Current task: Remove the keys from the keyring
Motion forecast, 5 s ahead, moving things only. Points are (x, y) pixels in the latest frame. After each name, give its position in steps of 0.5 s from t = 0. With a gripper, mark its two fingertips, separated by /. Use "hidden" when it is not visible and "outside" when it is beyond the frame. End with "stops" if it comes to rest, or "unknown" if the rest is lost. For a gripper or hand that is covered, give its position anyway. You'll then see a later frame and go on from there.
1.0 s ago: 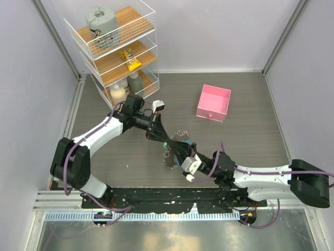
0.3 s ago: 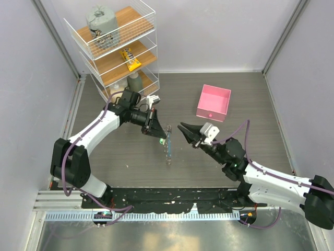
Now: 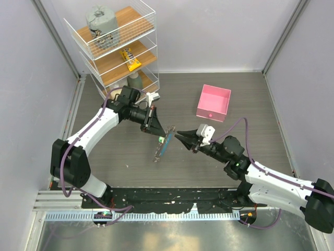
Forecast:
large metal keyring with blue handle: (164, 144) (167, 144) (168, 144) (165, 141) (164, 141) (169, 144) (174, 146) (172, 142) (171, 138) (179, 140) (184, 141)
key with green tag: (162, 139) (162, 138) (162, 137) (162, 136) (163, 135) (163, 134) (161, 135) (156, 136) (151, 137) (150, 134) (155, 130)
robot's left gripper: (165, 135)/(166, 135) (166, 134)/(166, 134) (166, 133)/(166, 133) (166, 132)/(166, 132) (166, 130)/(166, 130) (167, 130)/(167, 130) (166, 132)/(166, 132) (160, 131)/(160, 131) (152, 133)/(152, 133) (152, 131)/(152, 131) (143, 125)/(158, 125)
robot's right gripper: (175, 135)/(177, 131) (170, 141)/(172, 137) (167, 138)/(170, 134) (166, 136)/(169, 131) (166, 132)/(167, 130) (171, 132)/(171, 132) (174, 136)/(174, 136) (179, 125)/(180, 125) (174, 129)/(174, 128) (188, 126)/(197, 122) (195, 122)/(207, 119)

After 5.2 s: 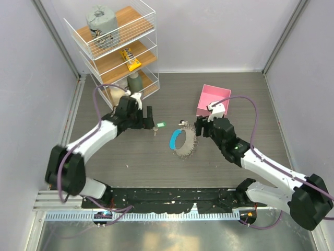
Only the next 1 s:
robot's left gripper: (138, 124)/(154, 125) (116, 123)/(134, 123) (104, 130)/(122, 130)
robot's right gripper: (196, 123)/(209, 120) (221, 111)/(238, 110) (237, 119)/(255, 121)

